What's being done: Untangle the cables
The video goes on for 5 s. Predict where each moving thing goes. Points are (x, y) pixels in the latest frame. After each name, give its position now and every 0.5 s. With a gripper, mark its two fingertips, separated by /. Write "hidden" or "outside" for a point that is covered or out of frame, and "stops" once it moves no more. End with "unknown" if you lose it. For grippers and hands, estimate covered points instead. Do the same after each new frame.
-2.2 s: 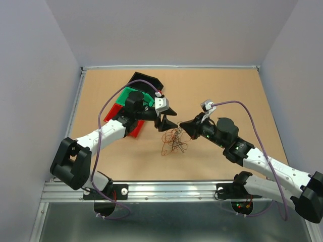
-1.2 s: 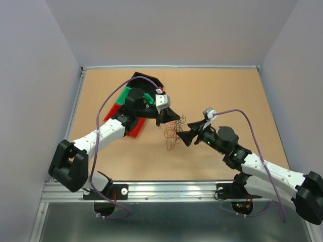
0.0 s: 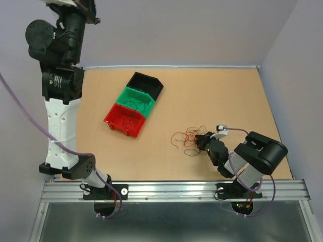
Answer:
tangled cable bundle: (190, 140) (193, 134) (196, 143) stops
thin dark cable: hidden (118, 45) (130, 68) (131, 80) (131, 92) (130, 92) (130, 92) stops
orange cable: (188, 136) (191, 131) (193, 137) (194, 139) stops
thin brown cable: (192, 149) (194, 143) (196, 152) stops
robot's left gripper: outside (115, 34)/(115, 34) (120, 53)/(120, 53) (125, 67)/(125, 67) (118, 73)/(118, 73) (118, 73)/(118, 73) (114, 72)/(114, 72) stops
robot's right gripper: (196, 134)/(196, 134) (201, 125)/(203, 125) (201, 132)/(214, 133) (175, 125)/(187, 118) (143, 119)/(146, 106) (138, 121)/(141, 109) (141, 110)/(147, 101) (143, 106)/(148, 100) (142, 110)/(146, 103) (145, 112)/(150, 105) (140, 113)/(144, 105)

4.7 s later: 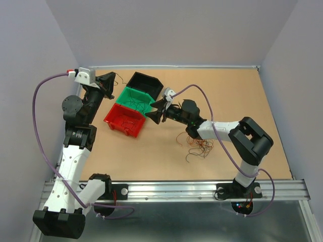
thin dark cable: (131, 96) (130, 94) (124, 85) (120, 88) (120, 93) (125, 103) (129, 113) (131, 119) (132, 120) stops
robot's left gripper: (114, 72)/(114, 72) (113, 72)/(113, 72) (107, 72)/(107, 72) (103, 73)/(103, 73) (113, 85)/(113, 85) (124, 100)/(124, 100) (128, 106)/(128, 106) (129, 115)/(129, 115) (126, 109)/(130, 112) (123, 105)/(131, 111) (129, 111)/(135, 117)
robot's right gripper: (145, 113)/(149, 105) (138, 109)/(140, 104) (130, 104)/(130, 104) (117, 103)/(117, 103) (127, 107)/(127, 107) (132, 119)/(133, 119) (134, 114)/(138, 111) (134, 114)/(140, 109) (144, 116)/(152, 110) (145, 122)/(152, 117) (146, 123)/(150, 120)

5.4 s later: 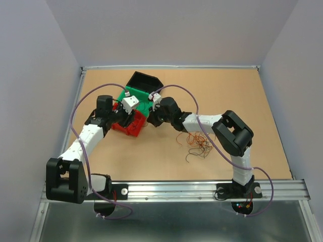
tangled cable bundle: (198, 144) (198, 144) (198, 144) (198, 144) (198, 144) (198, 144) (181, 125) (184, 116) (200, 117) (216, 123) (218, 127)
thin dark cable: (133, 122) (130, 121) (128, 121) (127, 121) (127, 121) hidden (127, 121) stops
orange cable: (196, 139) (196, 139) (196, 139) (196, 139) (196, 139) (196, 139) (179, 116) (183, 105) (143, 75) (111, 57) (140, 76)
thin brown cable: (196, 152) (196, 152) (196, 152) (196, 152) (196, 152) (196, 152) (183, 135) (184, 121) (180, 90) (168, 66) (157, 73)
robot's left gripper: (130, 114)/(134, 119) (122, 112)/(128, 116) (120, 111)/(126, 114) (111, 100)/(121, 105) (173, 110)/(179, 125) (186, 132)/(189, 140) (179, 112)/(179, 112) (188, 93)/(188, 93) (193, 89)/(193, 89) (80, 38)/(80, 38) (117, 38)/(117, 38)
robot's right gripper: (146, 121)/(146, 121) (133, 111)/(133, 111) (129, 121)/(130, 120) (137, 117)/(147, 110) (193, 109)/(209, 108) (216, 112)/(230, 116) (197, 119)/(213, 117) (174, 120)/(187, 115) (177, 120)/(177, 120) (236, 111)/(236, 111) (213, 110)/(221, 111)

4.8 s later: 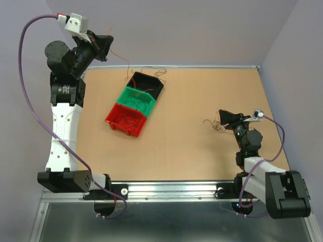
orange cable: (128, 72) (156, 82) (152, 88) (142, 91) (143, 90) (143, 90) (143, 89) (145, 84) (149, 68) (146, 57) (149, 58)
thin brown cable: (156, 73) (158, 73) (158, 73) (158, 73) (158, 73) (160, 75) (176, 85) (201, 101) (199, 110) (199, 112) (196, 114)
robot's left gripper: (112, 36)/(112, 36) (143, 53)/(143, 53) (140, 75)/(140, 75) (130, 68)/(130, 68) (130, 69)/(130, 69) (129, 69)/(129, 69) (130, 70)/(130, 70) (133, 70)/(133, 70) (137, 33)/(137, 33) (127, 12)/(127, 12) (138, 29)/(138, 29)
robot's right gripper: (219, 109)/(224, 111) (200, 105)/(208, 104) (178, 87)/(187, 87) (166, 80)/(173, 85) (161, 73)/(165, 79) (162, 83)/(164, 85) (191, 94)/(191, 94) (208, 99)/(208, 99) (212, 105)/(212, 105) (212, 106)/(212, 106) (201, 112)/(205, 112)

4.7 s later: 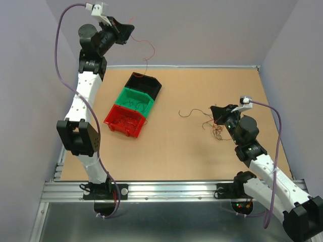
thin dark cable: (126, 122) (126, 122) (126, 122) (126, 122) (126, 122) (126, 122) (125, 125) (124, 130) (124, 130) hidden hidden
orange cable: (147, 54) (150, 60) (145, 59) (147, 74) (150, 83) (149, 86) (145, 89) (141, 92) stops
red bin: (125, 121) (125, 121) (125, 121) (125, 121) (125, 121) (125, 121) (124, 124) (122, 129) stops
green bin: (135, 102) (135, 102) (135, 102) (135, 102) (135, 102) (135, 102) (134, 105) (132, 109) stops
robot's left gripper: (134, 26)/(134, 26) (135, 12)/(135, 12) (139, 30)/(139, 30) (137, 56)/(137, 56) (140, 70)/(140, 70) (142, 84)/(142, 84) (140, 86)/(142, 90) (134, 75)/(139, 85) (169, 93)/(172, 105) (191, 114)/(192, 127) (192, 112)/(194, 126)
robot's right gripper: (212, 106)/(212, 106) (196, 112)/(208, 112) (198, 110)/(211, 108) (199, 109)/(212, 107) (200, 108)/(213, 107) (198, 110)/(211, 108) (198, 110)/(211, 108) (197, 113)/(209, 113) (206, 110)/(220, 111) (217, 108)/(232, 112) (218, 108)/(233, 112)

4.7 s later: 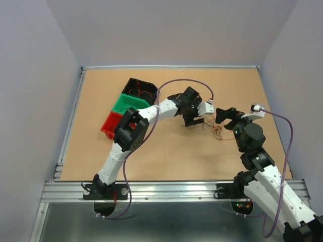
thin brown cable: (195, 117) (196, 119) (197, 120) (197, 120) (197, 120) (197, 120) (197, 120) (194, 123) (191, 122) (179, 100) (156, 103)
robot's left gripper: (193, 112)/(194, 125) (190, 112)/(192, 125) (192, 116)/(192, 116) (188, 119)/(188, 119) (190, 132)/(190, 132) (186, 124)/(187, 134) (190, 115)/(192, 130) (193, 105)/(198, 119) (202, 119)/(203, 125) (186, 103)/(186, 103) (129, 49)/(129, 49)
robot's right gripper: (218, 108)/(233, 112) (218, 108)/(233, 112) (218, 108)/(233, 112) (217, 108)/(233, 112) (217, 109)/(233, 112) (218, 108)/(233, 111) (217, 109)/(232, 111) (226, 109)/(240, 113) (225, 110)/(239, 114) stops

